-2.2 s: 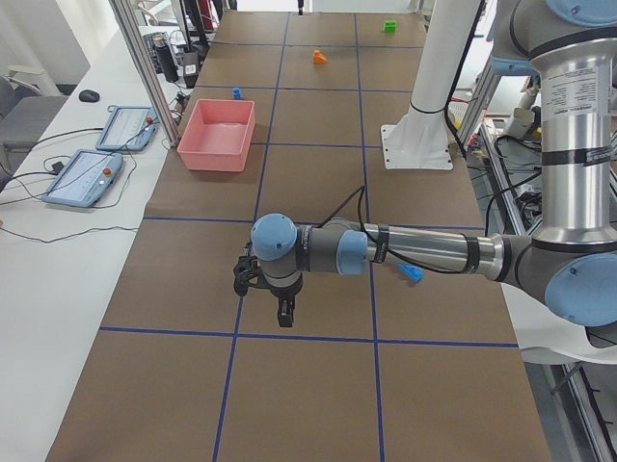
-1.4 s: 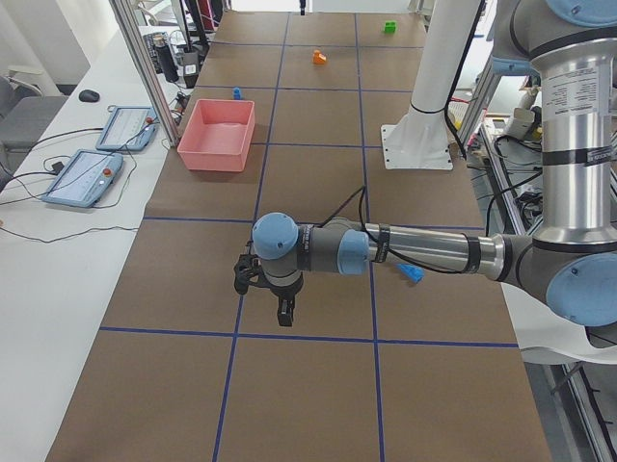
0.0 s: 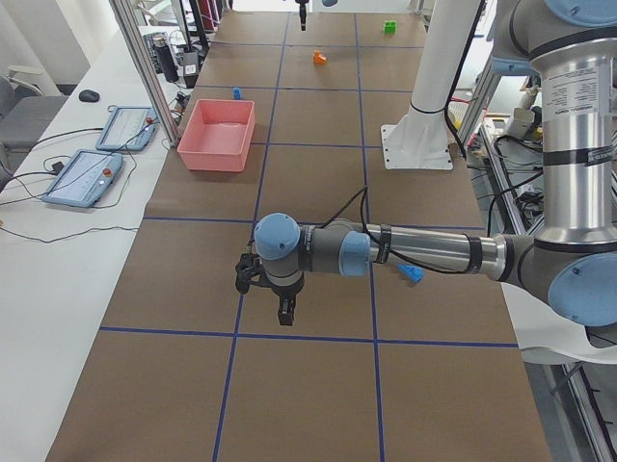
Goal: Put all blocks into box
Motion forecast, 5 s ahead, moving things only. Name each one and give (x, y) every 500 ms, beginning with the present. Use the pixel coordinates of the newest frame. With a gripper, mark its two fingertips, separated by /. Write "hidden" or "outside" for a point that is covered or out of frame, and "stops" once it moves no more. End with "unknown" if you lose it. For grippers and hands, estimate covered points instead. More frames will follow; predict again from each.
orange block: (319, 58) (319, 58) (319, 58) (317, 58) (308, 60) (292, 65) (264, 76) (241, 89) (238, 109) (235, 129) (234, 135)
purple block: hidden hidden hidden (306, 256) (306, 256) (306, 256) (306, 256) (306, 256) (307, 253) (307, 250) (292, 212)
robot's left gripper: (289, 318)/(294, 285) (287, 316)/(292, 283) (288, 311)/(294, 279) (289, 294)/(299, 265) (289, 265)/(304, 244) (291, 258)/(313, 244) (297, 257)/(320, 246) (297, 253)/(320, 242) (299, 253)/(315, 246) (301, 251)/(310, 247) (286, 219)/(294, 214)
robot's right gripper: (305, 31)/(305, 24) (308, 48)/(310, 41) (316, 59)/(318, 50) (319, 61)/(320, 53) (317, 61)/(317, 58) (288, 66)/(289, 63) (253, 76)/(256, 73) (234, 98)/(238, 95) (232, 112)/(236, 109) (229, 116)/(235, 111) (224, 108)/(235, 100)

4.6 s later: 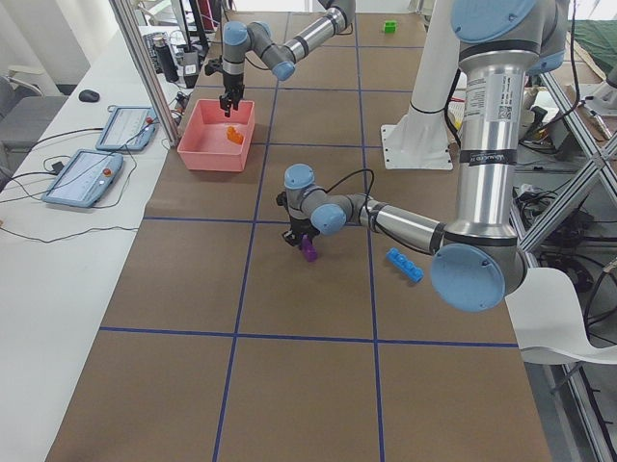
purple block: (308, 249) (287, 198) (266, 147) (245, 132) (225, 146) (218, 151) stops
small blue block: hidden hidden (237, 93) hidden hidden hidden hidden hidden (236, 92) (218, 76) (222, 101)
robot's left gripper: (300, 248)/(309, 244) (279, 198)/(286, 193) (255, 136)/(260, 130) (230, 123)/(234, 117) (212, 129)/(216, 123) (209, 125)/(218, 110) (224, 132)/(234, 116) (252, 155)/(263, 137) (289, 195)/(304, 177) (327, 232)/(344, 215) (356, 253)/(373, 237)
robot's right gripper: (229, 117)/(235, 111) (225, 100)/(237, 93) (237, 74)/(246, 68) (234, 71)/(243, 63) (227, 80)/(236, 72) (234, 92)/(241, 82) (237, 96)/(242, 85) (238, 98)/(242, 89) (238, 99)/(240, 94) (221, 81)/(224, 78) (216, 91)/(219, 87)

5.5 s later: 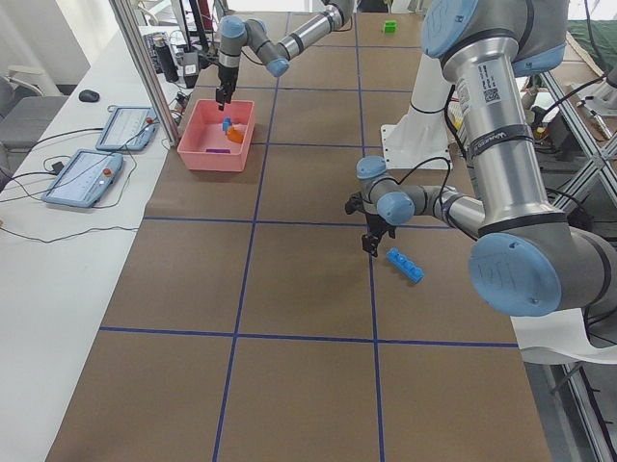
long blue block: (405, 266) (405, 266) (405, 266) (405, 260) (376, 230) (337, 193) (279, 144) (237, 116) (217, 116) (210, 122) (212, 134)
robot's left gripper: (375, 255)/(391, 239) (390, 261)/(407, 245) (393, 268)/(409, 253) (399, 262)/(405, 256) (378, 234)/(383, 227) (322, 186)/(326, 180) (268, 138)/(271, 132) (231, 114)/(232, 107) (209, 118)/(210, 111) (204, 120)/(206, 113) (203, 122)/(207, 105)
robot's right gripper: (222, 110)/(228, 104) (222, 88)/(232, 82) (237, 54)/(246, 51) (270, 38)/(277, 36) (303, 38)/(307, 32) (333, 31)/(333, 24) (362, 28)/(360, 21) (380, 27)/(378, 20) (388, 29)/(386, 22) (391, 30)/(389, 24) (392, 31)/(390, 25)

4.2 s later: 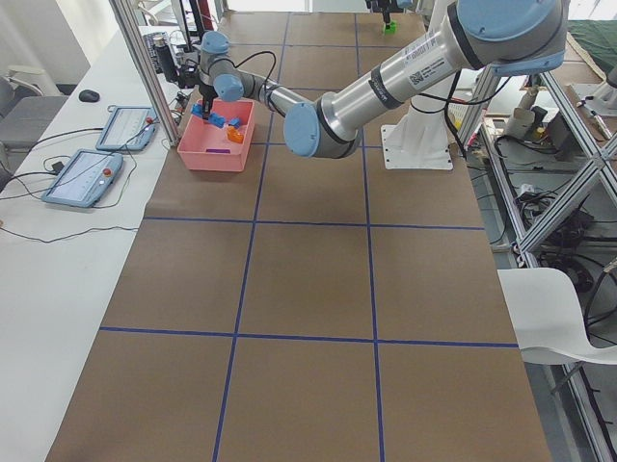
long blue block: (208, 115) (211, 128) (213, 140) (214, 145) stops
green block: (389, 27) (388, 27) (387, 27) (366, 27) (328, 26) (292, 28) (270, 55) (248, 82) (229, 109) (231, 128) (230, 130)
robot's left gripper: (206, 120)/(207, 113) (204, 121)/(206, 111) (203, 121)/(206, 104) (204, 118)/(209, 100) (211, 136)/(220, 120) (203, 194)/(219, 175) (200, 246)/(220, 224) (207, 272)/(226, 246) (229, 285)/(247, 257) (260, 298)/(275, 269) (265, 302)/(280, 272)
robot's right gripper: (390, 30)/(388, 23) (392, 30)/(390, 24) (391, 31)/(390, 28) (370, 31)/(369, 28) (315, 29)/(315, 27) (276, 40)/(277, 38) (250, 73)/(252, 70) (229, 98)/(232, 94) (227, 111)/(230, 107) (226, 101)/(232, 94) (249, 54)/(255, 48)

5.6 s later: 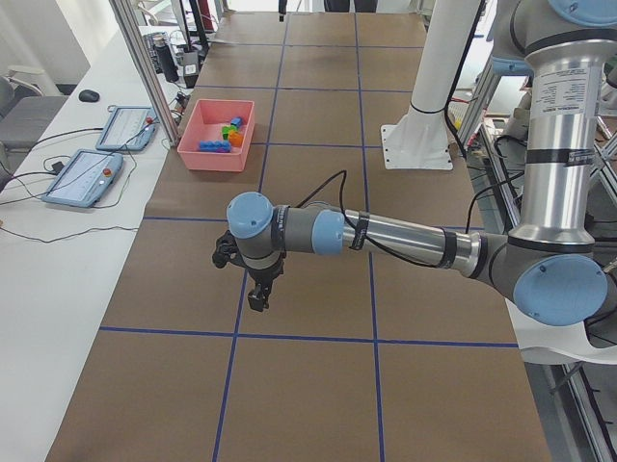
robot's left gripper: (266, 307)/(280, 276) (266, 311)/(280, 279) (275, 321)/(286, 288) (284, 321)/(293, 287) (292, 322)/(300, 289) (295, 330)/(303, 296) (292, 324)/(301, 291) (293, 320)/(299, 287) (293, 320)/(297, 286) (296, 325)/(299, 291) (295, 326)/(298, 292)
robot's right gripper: (292, 17)/(293, 10) (314, 7)/outside (317, 5)/outside (319, 7)/outside stops

